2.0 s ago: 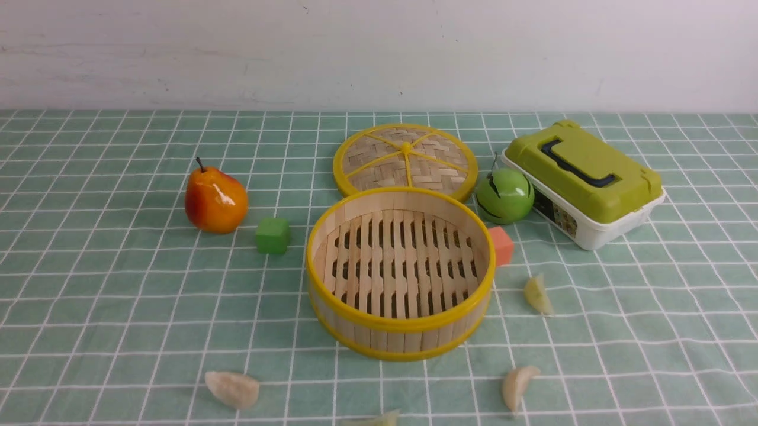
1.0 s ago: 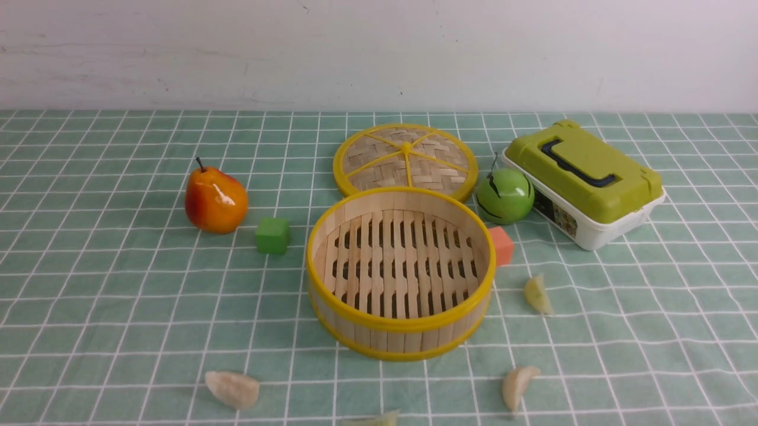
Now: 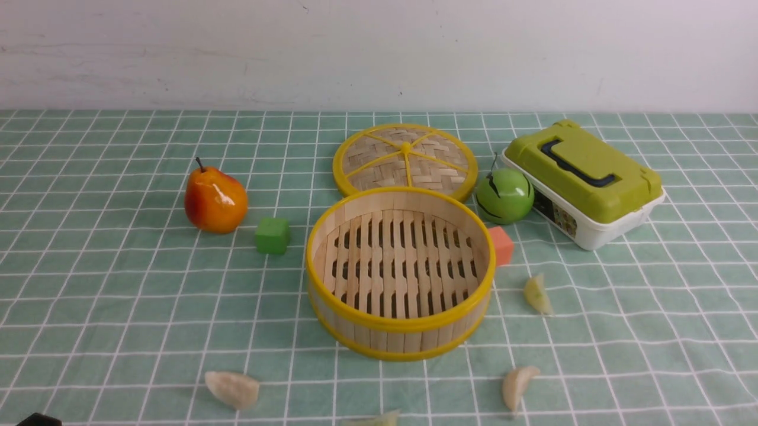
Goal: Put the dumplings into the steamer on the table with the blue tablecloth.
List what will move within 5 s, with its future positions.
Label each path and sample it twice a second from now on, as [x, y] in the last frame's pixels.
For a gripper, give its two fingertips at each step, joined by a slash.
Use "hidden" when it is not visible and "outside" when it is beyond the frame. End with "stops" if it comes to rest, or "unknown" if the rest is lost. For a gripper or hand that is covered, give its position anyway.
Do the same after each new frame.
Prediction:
white dumpling: [232, 388] [232, 388] [232, 388] [232, 388] [232, 388] [226, 367] [313, 270] [416, 231] [432, 246] stops
robot's left gripper: outside [28, 391]/[26, 374] [47, 347]/[47, 347] [171, 391]/[235, 379] [219, 407]/[272, 389] [231, 400]/[256, 393] [277, 243]/[302, 242] [425, 233]/[445, 236] [402, 231]/[449, 239] [356, 208]/[403, 237] [367, 409]/outside
robot's right gripper: outside outside [727, 271]/[727, 271] [611, 317]/[611, 317] [613, 318]/[614, 318] [613, 319]/[615, 317] [612, 316]/[614, 314] [616, 323]/[619, 320] [634, 318]/[638, 314] [749, 293]/[754, 288] outside

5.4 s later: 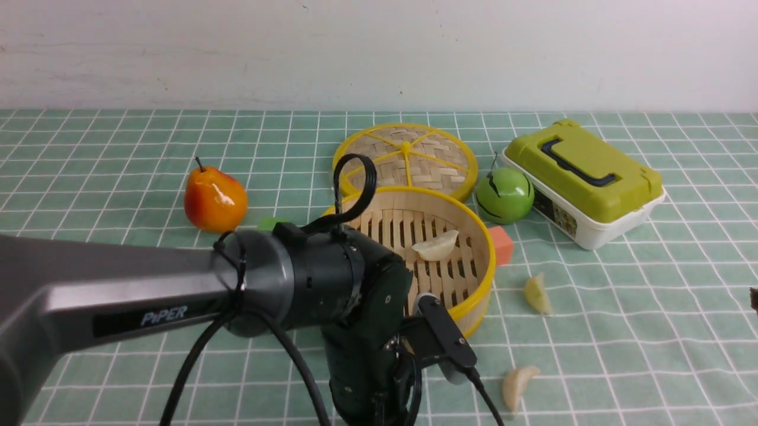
white dumpling: [518, 386] [518, 386] [518, 386] [518, 386] [518, 386] [518, 386] [519, 391] [491, 294] [444, 248] [398, 285] [394, 284]
robot's left gripper: outside [411, 299]/[429, 313] [377, 243]/[395, 248] [347, 239]/[388, 250] [261, 132]/[273, 134] [106, 321]/[106, 321] [83, 366]/[83, 366] [69, 366]/[69, 366] [68, 363]/[68, 363] [63, 375]/[63, 375] [62, 375]/[62, 375]
robot's right gripper: outside outside [735, 302]/[744, 294] [673, 295]/[682, 289] [610, 314]/[619, 311] [516, 381]/[550, 372] [483, 387]/[528, 382] [502, 311]/[521, 306] [382, 268]/[398, 262] [377, 287]/[414, 273] [519, 280]/[568, 258]

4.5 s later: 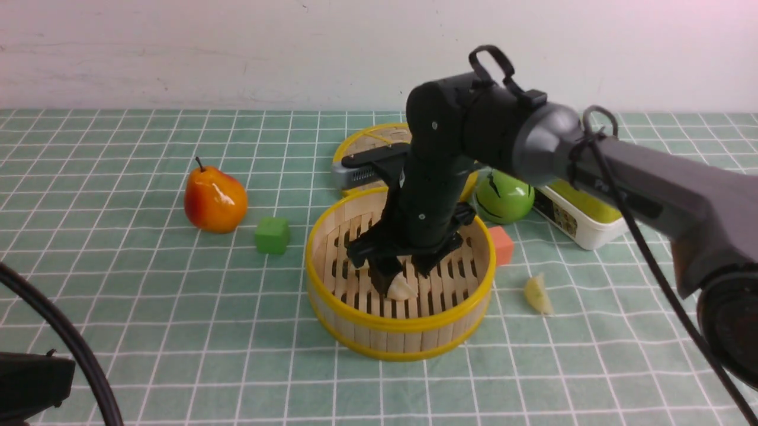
pale green dumpling: [538, 295] [538, 295] [539, 296] [484, 266] [429, 237] [398, 233] [391, 238] stops
robot's left gripper: [63, 375]/[63, 375] [62, 375]/[62, 375] [62, 374]/[63, 374] [61, 373]/[62, 373] [58, 378]/[60, 379] [48, 396]/[51, 397] [45, 399]/[50, 401] stops
robot's right gripper: [377, 287]/[414, 273] [519, 280]/[568, 258] [524, 285]/[563, 280] [529, 293]/[545, 292] [426, 179]/[443, 175] [379, 225]/[395, 221] [393, 197]/[421, 190] [521, 106]/[521, 106] [715, 197]/[716, 197] outside outside

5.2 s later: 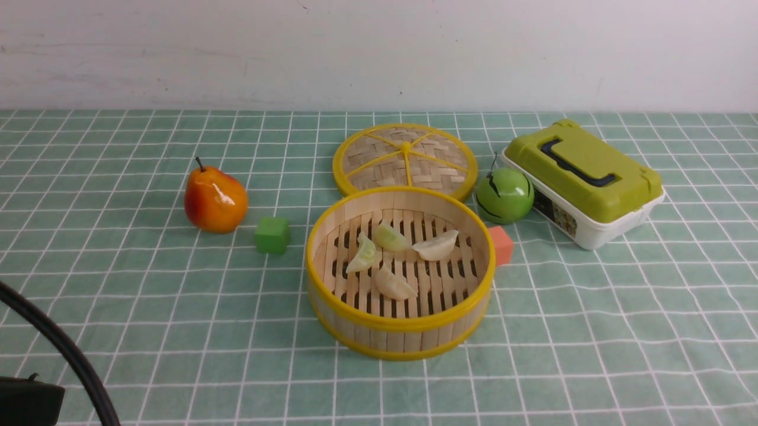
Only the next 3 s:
robot's left gripper: [41, 398]/[54, 402] [40, 398]/[55, 402] [40, 398]/[56, 402] [52, 383]/[66, 386] outside outside outside

